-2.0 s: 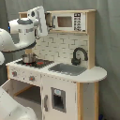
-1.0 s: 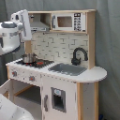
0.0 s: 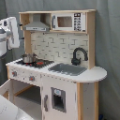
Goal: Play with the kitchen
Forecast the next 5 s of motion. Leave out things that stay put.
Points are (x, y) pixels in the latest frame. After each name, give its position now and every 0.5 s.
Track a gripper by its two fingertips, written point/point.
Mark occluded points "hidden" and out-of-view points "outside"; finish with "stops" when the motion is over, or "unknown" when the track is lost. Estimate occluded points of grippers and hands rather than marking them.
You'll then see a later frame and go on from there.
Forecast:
white robot gripper: (22, 25)/(24, 38) (24, 28)/(25, 42) (27, 29)/(28, 42) (30, 28)/(30, 40) (33, 27)/(32, 39) (35, 27)/(34, 38) (36, 28)/(34, 39) (35, 29)/(34, 40) (34, 31)/(32, 41) (33, 34)/(31, 44) (34, 39)/(31, 48)

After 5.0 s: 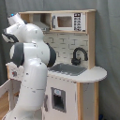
white robot gripper: (34, 39)/(31, 48) (36, 44)/(33, 52) (36, 47)/(32, 54) (35, 49)/(31, 55) (35, 52)/(30, 57) (36, 54)/(29, 59) (35, 56)/(27, 60) (34, 57)/(26, 61) (35, 58)/(26, 61) (35, 58)/(26, 62) (36, 57)/(26, 61)

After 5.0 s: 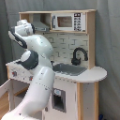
small steel pot: hidden hidden hidden hidden hidden (31, 60) (34, 60) (36, 61) (39, 62) (42, 63) (44, 64)
white robot gripper: (36, 57)/(26, 61) (36, 57)/(26, 60) (35, 57)/(24, 61) (34, 59)/(23, 63) (35, 60)/(23, 63) (37, 60)/(25, 64) (39, 61)/(27, 65) (42, 62)/(30, 66) (44, 63)/(33, 67) (47, 64)/(36, 68) (50, 64)/(38, 69)

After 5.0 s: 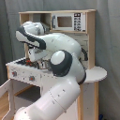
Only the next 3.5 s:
small steel pot: (44, 64) (50, 65) (56, 65) hidden hidden hidden hidden (61, 69)
white robot gripper: (50, 64)/(38, 69) (55, 65)/(44, 69) (61, 66)/(50, 70) (67, 67)/(57, 71) (69, 70)/(59, 73) (67, 71)/(57, 74) (67, 71)/(57, 74) (67, 67)/(56, 71)

